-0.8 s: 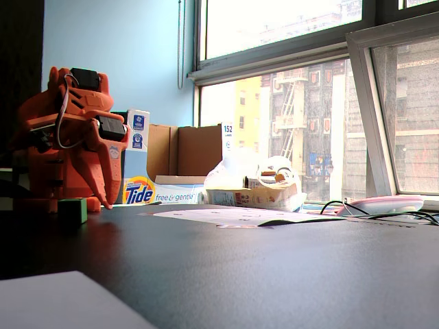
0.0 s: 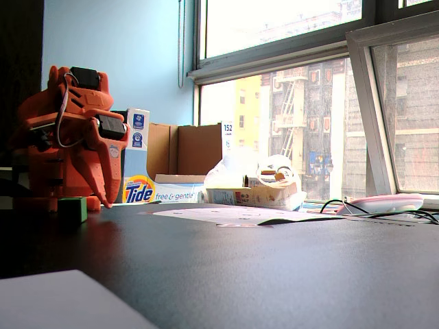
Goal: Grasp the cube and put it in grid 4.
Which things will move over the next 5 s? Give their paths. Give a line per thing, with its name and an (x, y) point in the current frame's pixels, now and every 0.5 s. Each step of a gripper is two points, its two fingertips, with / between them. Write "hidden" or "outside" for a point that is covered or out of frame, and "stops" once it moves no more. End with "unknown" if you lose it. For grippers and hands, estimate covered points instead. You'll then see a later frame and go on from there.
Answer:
green cube: (72, 211) (72, 211) (72, 211) (72, 211) (72, 211) (77, 205) (102, 171) (126, 138) (238, 106) (267, 156) (268, 188)
orange robot gripper: (110, 208)/(111, 204) (101, 191)/(108, 177) (92, 175)/(104, 151) (84, 166)/(98, 136) (77, 189)/(83, 170) (77, 201)/(75, 192) (99, 170)/(101, 163) (122, 138)/(128, 134) (227, 111)/(249, 104) (257, 158)/(278, 157) (257, 188)/(279, 190)

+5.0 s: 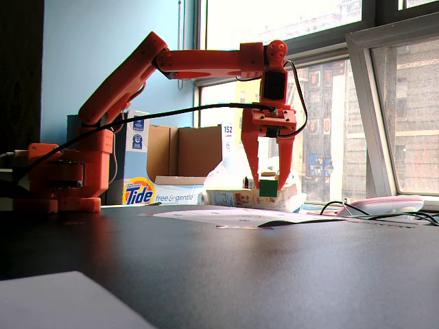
green cube: (268, 188) (272, 200) (274, 205) stops
orange robot gripper: (257, 188)/(279, 190) (262, 198)/(284, 200) (273, 179)/(307, 173) (268, 129)/(310, 114) (192, 60)/(196, 53) (140, 130)/(142, 125) (132, 192)/(135, 187) (120, 208)/(122, 204) stops

